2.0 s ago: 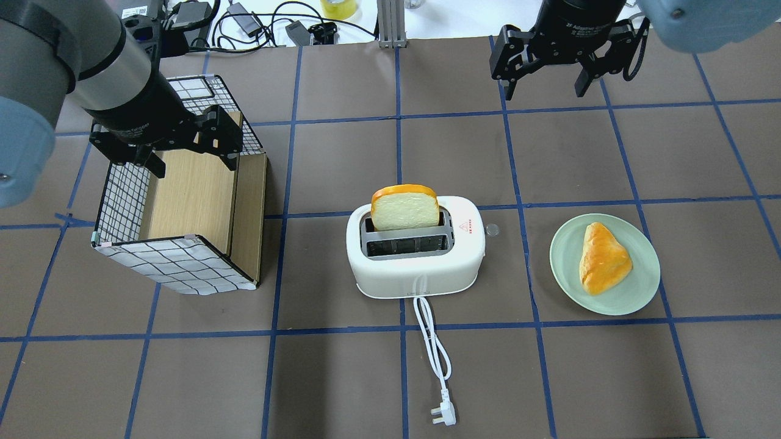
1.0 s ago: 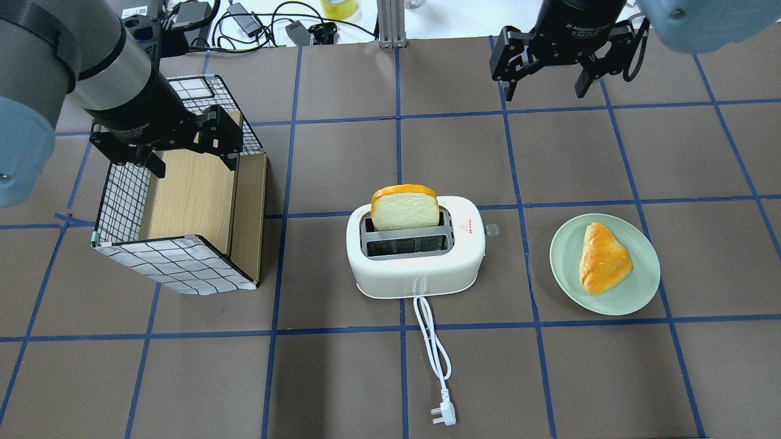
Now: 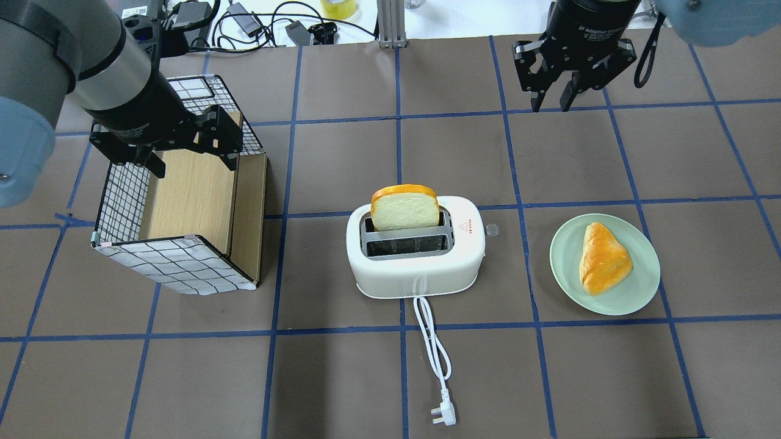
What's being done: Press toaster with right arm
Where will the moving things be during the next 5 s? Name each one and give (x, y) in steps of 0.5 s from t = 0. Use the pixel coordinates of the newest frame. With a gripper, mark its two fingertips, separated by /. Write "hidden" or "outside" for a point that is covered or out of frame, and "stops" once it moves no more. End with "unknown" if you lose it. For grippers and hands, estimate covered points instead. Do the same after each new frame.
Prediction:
robot's right gripper: (536, 106)/(564, 106) (583, 134)/(583, 134) (552, 163)/(552, 163) (509, 197)/(509, 197) (499, 211)/(499, 212) (495, 212)/(495, 212) (494, 215)/(494, 215) (493, 220)/(493, 220) (492, 223)/(492, 223) stops

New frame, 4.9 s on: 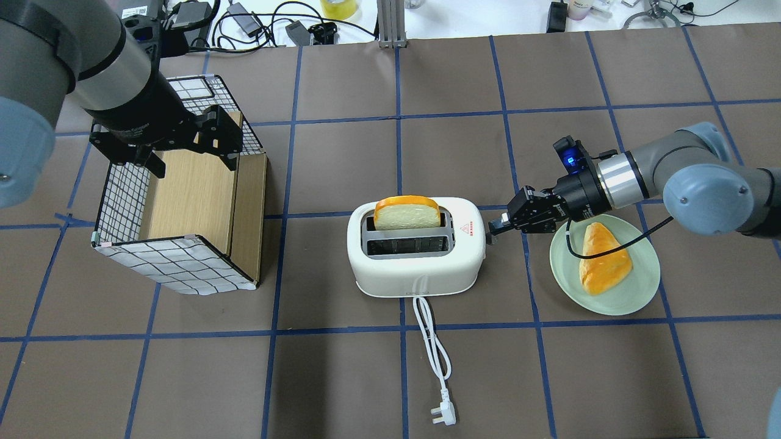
robot's right gripper: (492, 228)/(492, 228) (494, 233)/(494, 233) (495, 235)/(495, 235) (494, 236)/(494, 236) (496, 232)/(496, 232) (509, 215)/(509, 215) (545, 181)/(546, 181) (601, 111)/(606, 112) (597, 75)/(621, 77) (579, 70)/(645, 70) (562, 78)/(628, 76)

